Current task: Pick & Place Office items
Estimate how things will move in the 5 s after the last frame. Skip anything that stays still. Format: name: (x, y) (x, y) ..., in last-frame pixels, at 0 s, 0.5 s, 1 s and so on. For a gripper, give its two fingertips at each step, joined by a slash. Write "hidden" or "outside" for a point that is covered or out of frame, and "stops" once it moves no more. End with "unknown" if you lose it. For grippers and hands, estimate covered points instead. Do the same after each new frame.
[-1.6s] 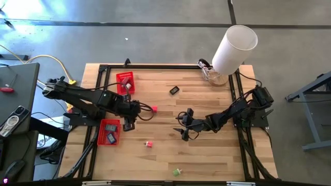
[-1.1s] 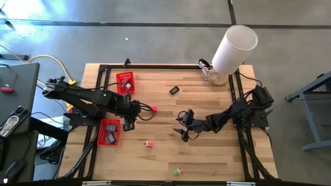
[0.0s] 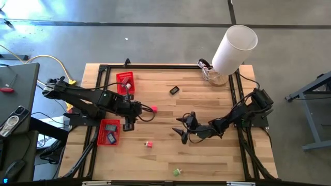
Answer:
robot's left gripper: (138, 112)/(138, 119) (141, 112)/(141, 119) (143, 112)/(143, 120) (147, 110)/(146, 117) (152, 107)/(151, 113) (154, 104)/(153, 110) (155, 105)/(154, 111) (156, 106)/(155, 112) stops
robot's right gripper: (173, 128)/(176, 120) (172, 131)/(175, 122) (173, 133)/(176, 124) (174, 138)/(177, 129) stops

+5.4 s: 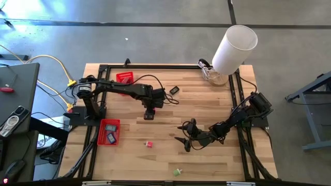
red plug adapter: (153, 109) (153, 109) (152, 110) (152, 110) (152, 110) (152, 111) hidden hidden (136, 92) (130, 81) (127, 75)
robot's left gripper: (155, 107)/(154, 113) (154, 109)/(153, 114) (153, 110)/(152, 115) (152, 110)/(151, 116) (152, 110)/(151, 115) (152, 110)/(152, 114) (153, 110)/(153, 115) (148, 101)/(149, 106) (136, 89)/(138, 94) (129, 80)/(131, 84) (124, 78)/(127, 81)

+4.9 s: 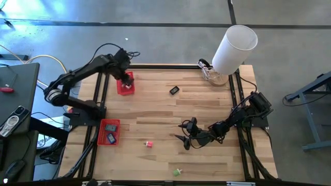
red plug adapter: (127, 75) hidden hidden hidden hidden (124, 88) stops
robot's left gripper: (124, 77)/(127, 80) (124, 82)/(128, 85) (124, 85)/(128, 87) (125, 85)/(128, 88) (123, 85)/(127, 88) (122, 85)/(127, 89) (120, 80)/(126, 86) (130, 90)/(136, 97) (132, 98)/(137, 105) (135, 101)/(139, 109) (136, 106)/(139, 114)

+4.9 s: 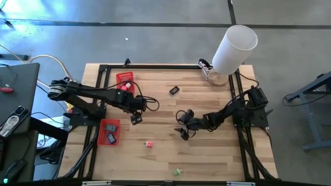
robot's right gripper: (175, 129)/(177, 121) (175, 130)/(176, 122) (175, 135)/(176, 125) (176, 133)/(178, 122) (187, 125)/(190, 114) (195, 120)/(199, 110) (200, 119)/(204, 109) (199, 125)/(202, 115) (195, 122)/(199, 112) (195, 121)/(199, 111) (199, 122)/(201, 114)

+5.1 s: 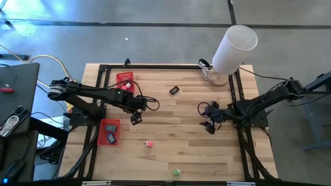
robot's left gripper: (136, 106)/(139, 115) (136, 106)/(139, 115) (136, 107)/(139, 115) (136, 110)/(138, 119) (135, 112)/(138, 120) (135, 112)/(138, 121) (136, 113)/(138, 122) (143, 113)/(145, 122) (164, 116)/(163, 126) (166, 118)/(164, 129) (159, 118)/(158, 129)
robot's right gripper: (199, 123)/(201, 115) (199, 126)/(201, 118) (198, 126)/(199, 118) (198, 126)/(199, 118) (198, 126)/(199, 118) (198, 126)/(199, 118) (192, 124)/(192, 116) (187, 123)/(186, 113) (181, 128)/(179, 117) (181, 132)/(179, 121) (180, 118)/(181, 108)

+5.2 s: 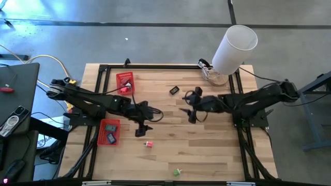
robot's right gripper: (179, 109)/(181, 100) (179, 95)/(181, 88) (181, 95)/(183, 89) (180, 89)/(182, 82) (177, 85)/(177, 77) (175, 93)/(173, 86) (176, 95)/(174, 88) (176, 95)/(174, 88) (175, 94)/(172, 87) (178, 96)/(176, 89) (174, 98)/(172, 90)

